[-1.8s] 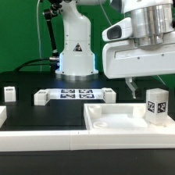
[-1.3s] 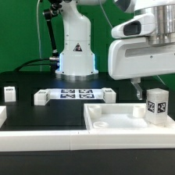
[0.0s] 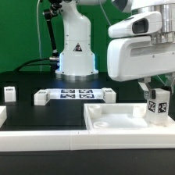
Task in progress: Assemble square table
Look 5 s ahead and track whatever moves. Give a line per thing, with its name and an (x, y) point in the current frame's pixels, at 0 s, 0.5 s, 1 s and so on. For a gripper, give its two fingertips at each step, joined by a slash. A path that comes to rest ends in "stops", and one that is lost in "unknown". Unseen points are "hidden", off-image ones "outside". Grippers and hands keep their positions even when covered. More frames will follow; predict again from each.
gripper: (153, 98)/(165, 96) (149, 98)/(164, 97) (148, 98)/(162, 98) (149, 97)/(161, 98) (148, 97)/(169, 99) (147, 98)/outside (147, 98)/outside (143, 100)/(172, 96) (151, 99)/(165, 97) (150, 99)/(164, 98) (148, 98)/(163, 98)

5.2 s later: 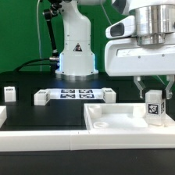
gripper: (149, 98)/(163, 98) (152, 97)/(162, 99) (155, 97)/(164, 100) (147, 96)/(172, 101) (145, 98)/outside (143, 98)/outside (143, 98)/(173, 95) (151, 97)/(164, 96) (150, 97)/(164, 96) (150, 96)/(165, 97) (152, 96)/(164, 98)

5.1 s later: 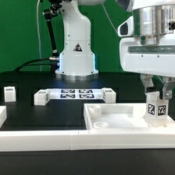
gripper: (153, 96)/(163, 98) (156, 96)/(163, 98) (151, 95)/(170, 100) (144, 98)/outside (145, 99)/outside (144, 101)/outside (149, 101)/(168, 99) (151, 101)/(165, 100) (149, 100)/(165, 100) (150, 100)/(164, 101) (153, 99)/(163, 101)

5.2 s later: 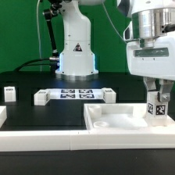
white table leg: (157, 109) (157, 109) (157, 109) (157, 109) (157, 109) (157, 109) (156, 109) (150, 109) (144, 109) (142, 109) (142, 109)
white square tabletop: (126, 119) (126, 119) (126, 119) (126, 119) (126, 119) (126, 119) (125, 119) (121, 118) (116, 118) (115, 117) (115, 117)
gripper: (154, 99)/(162, 101) (153, 99)/(165, 102) (147, 98)/(173, 101) (144, 100)/outside (143, 100)/outside (145, 100)/(172, 98) (149, 100)/(164, 99) (147, 99)/(162, 100) (139, 99)/(153, 100) (136, 91)/(164, 94) (134, 89)/(167, 91)

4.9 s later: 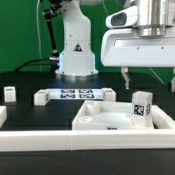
gripper: (134, 89)/(167, 91) (132, 92)/(164, 93) (129, 91)/(160, 92) (121, 90)/(150, 90) (118, 89)/(145, 90) (114, 90)/(140, 90) (111, 91)/(135, 91) (105, 91)/(128, 91) (103, 92)/(125, 92) (102, 92)/(124, 92) (100, 92)/(122, 91)

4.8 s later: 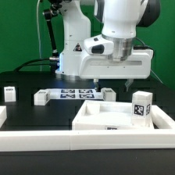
gripper: (101, 92)/(123, 91) (101, 91)/(123, 91) (99, 90)/(121, 90) (97, 92)/(119, 91) (100, 93)/(122, 92) (99, 94)/(121, 92) (99, 94)/(121, 92) (98, 96)/(120, 94) (98, 99)/(119, 97) (103, 98)/(113, 98) (101, 96)/(111, 96)

